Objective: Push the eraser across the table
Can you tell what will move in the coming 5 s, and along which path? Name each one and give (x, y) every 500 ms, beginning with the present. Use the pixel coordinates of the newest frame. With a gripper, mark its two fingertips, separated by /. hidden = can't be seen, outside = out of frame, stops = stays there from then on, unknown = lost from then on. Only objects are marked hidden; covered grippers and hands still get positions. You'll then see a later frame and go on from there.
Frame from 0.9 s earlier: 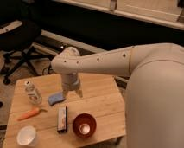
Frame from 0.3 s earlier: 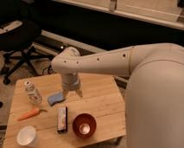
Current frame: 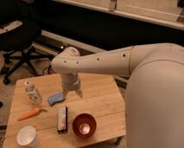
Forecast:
black and white eraser: (62, 120) (62, 120) (62, 120) (62, 120) (62, 120) (62, 120) (62, 120) (62, 120) (58, 122) (46, 125) (43, 126)
robot's right gripper: (64, 96)/(82, 94) (64, 96)/(82, 94) (64, 96)/(82, 94) (63, 104)/(80, 100) (64, 109)/(80, 105) (71, 111)/(74, 109) (70, 114)/(72, 114) (71, 116)/(72, 115) (66, 117)/(67, 117) (49, 122)/(50, 121) (50, 119)/(52, 119)

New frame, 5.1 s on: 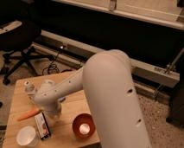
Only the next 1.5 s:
black and white eraser: (43, 126) (43, 126) (40, 127) (38, 129)
robot's right gripper: (54, 118)/(56, 117) (61, 114)/(62, 113) (54, 118)/(56, 117) (46, 122)/(47, 121)

